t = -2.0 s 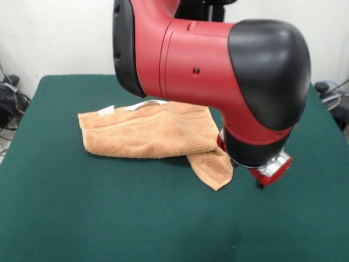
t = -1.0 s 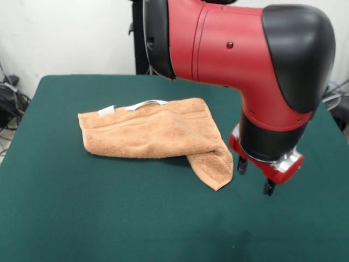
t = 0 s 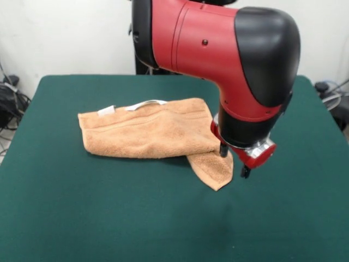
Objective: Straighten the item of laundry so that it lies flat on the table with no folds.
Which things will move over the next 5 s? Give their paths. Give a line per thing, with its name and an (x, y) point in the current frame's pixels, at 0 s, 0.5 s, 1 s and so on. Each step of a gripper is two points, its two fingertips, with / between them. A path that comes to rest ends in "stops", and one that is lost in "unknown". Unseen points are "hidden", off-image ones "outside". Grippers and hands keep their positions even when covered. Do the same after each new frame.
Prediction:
gripper: (239, 174)/(223, 159) (236, 178)/(221, 163) (230, 188)/(214, 173) (222, 196)/(207, 182) (214, 198)/(200, 183) (211, 196)/(197, 182) (213, 197)/(199, 183) (215, 197)/(201, 183) (231, 195)/(217, 181) (239, 194)/(224, 180) (239, 193)/(224, 180)

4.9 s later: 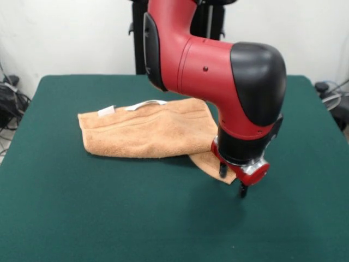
gripper: (239, 194)/(224, 180) (243, 183)/(228, 169) (259, 155)/(244, 141) (265, 150)/(248, 136) (263, 151)/(247, 137) (261, 155)/(245, 142) (238, 179)/(223, 165) (222, 184)/(208, 171) (234, 182)/(220, 169) (254, 174)/(239, 161) (258, 162)/(242, 149)

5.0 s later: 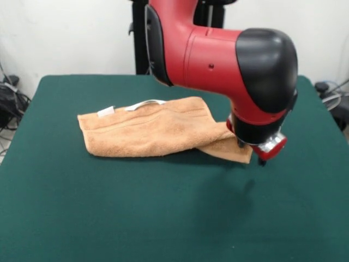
gripper: (258, 162)/(242, 149) (241, 159)/(236, 154) (235, 161)/(235, 161) (220, 168)/(219, 168) (207, 195)/(189, 178) (189, 217)/(169, 198) (203, 183)/(182, 165) (205, 157)/(182, 137) (200, 109)/(178, 90) (207, 103)/(188, 85) (209, 135)/(191, 119)

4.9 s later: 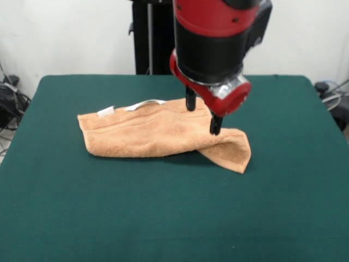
gripper: (210, 131)/(191, 114) (204, 147)/(187, 131) (200, 143)/(186, 128) (200, 142)/(188, 127) (202, 141)/(191, 127) (201, 147)/(191, 133) (196, 160)/(186, 147) (190, 156)/(190, 156) (194, 151)/(193, 151) (196, 133)/(195, 133) (189, 133)/(189, 132)

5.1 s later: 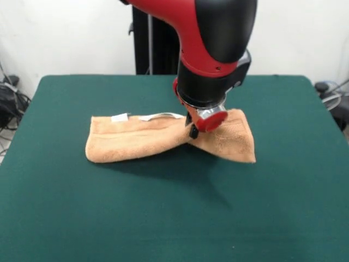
orange towel: (172, 135) (177, 138) (188, 134) (201, 120) (205, 103) (219, 80) (234, 113) (244, 185) stops
gripper: (188, 133)/(188, 133) (189, 130)/(188, 130) (196, 121)/(196, 121) (212, 93)/(212, 92) (204, 69)/(204, 68) (214, 40)/(214, 40) (237, 46)/(228, 26) (253, 72)/(241, 49) (275, 114)/(262, 88) (259, 174)/(246, 149) (256, 209)/(244, 184)

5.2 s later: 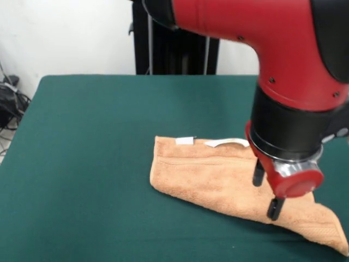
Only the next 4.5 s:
gripper: (269, 214)/(256, 189) (281, 232)/(267, 208) (263, 256)/(251, 233) (261, 253)/(250, 231) (278, 240)/(267, 218) (295, 234)/(283, 212) (304, 225)/(291, 202) (295, 208)/(283, 186) (285, 213)/(275, 192) (281, 219)/(275, 208)

